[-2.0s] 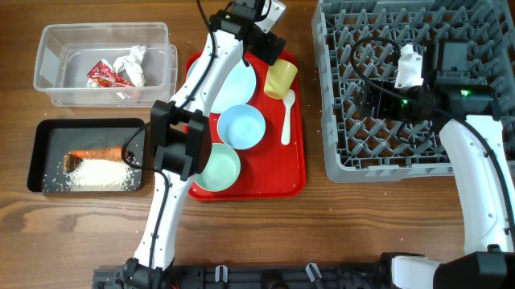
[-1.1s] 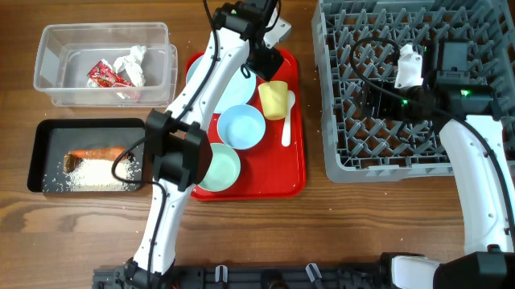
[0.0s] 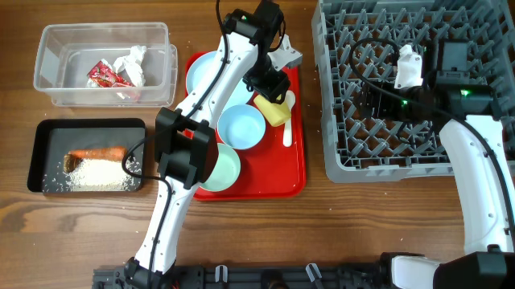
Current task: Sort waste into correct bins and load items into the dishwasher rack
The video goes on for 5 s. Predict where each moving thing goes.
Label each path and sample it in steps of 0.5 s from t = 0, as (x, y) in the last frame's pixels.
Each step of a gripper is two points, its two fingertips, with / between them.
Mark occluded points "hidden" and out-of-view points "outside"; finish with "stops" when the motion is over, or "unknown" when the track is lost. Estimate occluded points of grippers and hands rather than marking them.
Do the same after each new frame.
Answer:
yellow cup: (274, 108) (274, 104) (275, 100) (276, 96) (283, 78) (291, 59) (297, 62) (294, 64) (287, 67) (281, 69) (279, 66)
robot's left gripper: (268, 91)/(283, 102) (282, 105)/(283, 105) (281, 104)/(285, 107) (284, 107)/(284, 107) (267, 65)/(267, 65) (277, 52)/(277, 52) (291, 67)/(291, 67) (283, 65)/(283, 65) (280, 64)/(280, 64) (278, 63)/(278, 63) (273, 55)/(273, 55)
robot's right gripper: (355, 100)/(388, 104) (355, 100)/(388, 104) (355, 100)/(388, 104) (355, 100)/(388, 104) (332, 83)/(359, 78) (303, 79)/(314, 51) (300, 76)/(311, 47) (304, 73)/(307, 57) (299, 79)/(301, 62) (291, 84)/(292, 64) (288, 89)/(288, 62)

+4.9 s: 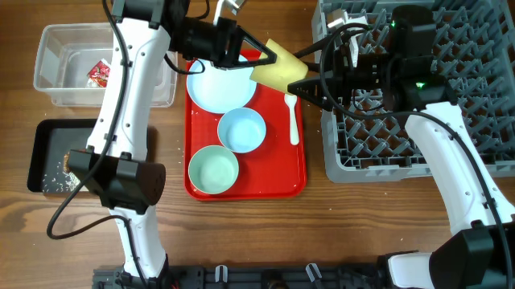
yellow cup: (279, 67) (278, 59) (278, 57) (313, 51) (363, 82) (401, 129) (383, 143) (376, 149) stops
robot's left gripper: (275, 58)/(275, 58) (273, 51)/(273, 51) (271, 52)/(272, 50) (263, 51)/(265, 48) (236, 67)/(248, 69) (225, 66)/(239, 70) (225, 74)/(239, 77) (225, 74)/(239, 78) (199, 70)/(216, 69) (189, 65)/(212, 64) (187, 63)/(214, 61)
robot's right gripper: (289, 89)/(289, 62) (286, 80)/(286, 61) (285, 78)/(285, 58) (312, 67)/(315, 54) (374, 89)/(395, 95) (391, 131)/(418, 138) (372, 137)/(405, 145) (370, 105)/(409, 113) (288, 84)/(322, 80) (256, 108)/(285, 104) (255, 120)/(274, 119)

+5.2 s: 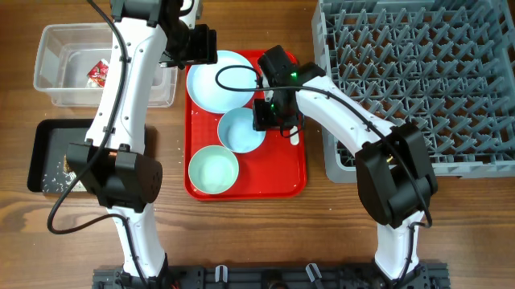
light blue bowl: (241, 130) (241, 130) hidden hidden hidden (370, 26) (354, 45) (344, 56) stops
robot's left gripper: (186, 61)/(216, 59) (182, 52)/(223, 50) (173, 45)/(214, 41) stops
robot's right gripper: (254, 128)/(268, 128) (261, 131)/(262, 132) (284, 108)/(284, 108) (415, 48)/(415, 48) (400, 5)/(401, 5) (377, 18)/(378, 18) (348, 39)/(365, 23) (329, 47)/(353, 22) (299, 81)/(336, 53) (228, 165)/(255, 153) (215, 175)/(242, 168)

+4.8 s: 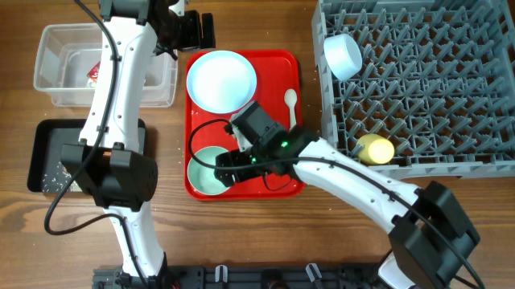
light green bowl: (212, 170) (212, 170) (214, 170) (234, 153) (266, 125) (323, 97) (356, 79) hidden hidden hidden hidden
robot's right gripper: (216, 176)/(245, 167) (223, 178)/(245, 174) (234, 171)/(236, 171) (246, 159)/(246, 159) (285, 131)/(286, 131) (351, 98)/(352, 98) (397, 80)/(398, 80) (412, 82)/(412, 82) (406, 83)/(406, 82) stops

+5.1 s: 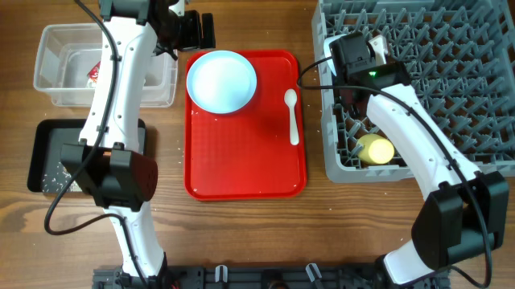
light green bowl: hidden (393, 79) (385, 85) (371, 94) (358, 103) (352, 108) hidden hidden (352, 108) stops
robot's right gripper: (403, 83)/(403, 82) (412, 74)/(412, 74) (393, 76)/(393, 75) (353, 98)/(373, 66) (345, 96)/(364, 64) (311, 95)/(336, 65) (285, 86)/(317, 55) (239, 117)/(269, 91) (265, 105)/(290, 96) (278, 112)/(294, 108) (283, 115)/(290, 114)

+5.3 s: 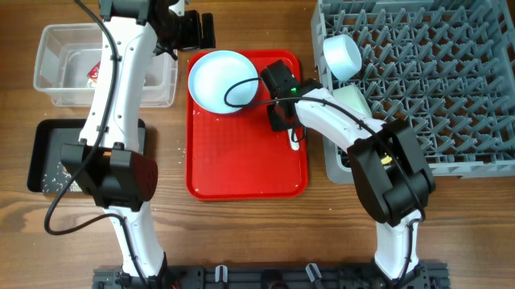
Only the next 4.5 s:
white plastic spoon: (291, 121) (284, 126) (277, 131) (277, 131) (277, 131) (249, 148) (233, 176) (230, 182) (230, 181) (229, 173)
robot's right gripper: (286, 121)/(289, 120) (288, 126)/(290, 125) (287, 120)/(287, 120) (260, 116)/(284, 105) (267, 120)/(277, 116) (271, 125)/(272, 124) (270, 139)/(279, 134) (238, 187)/(251, 162) (242, 192)/(256, 164) (244, 169)/(265, 148)

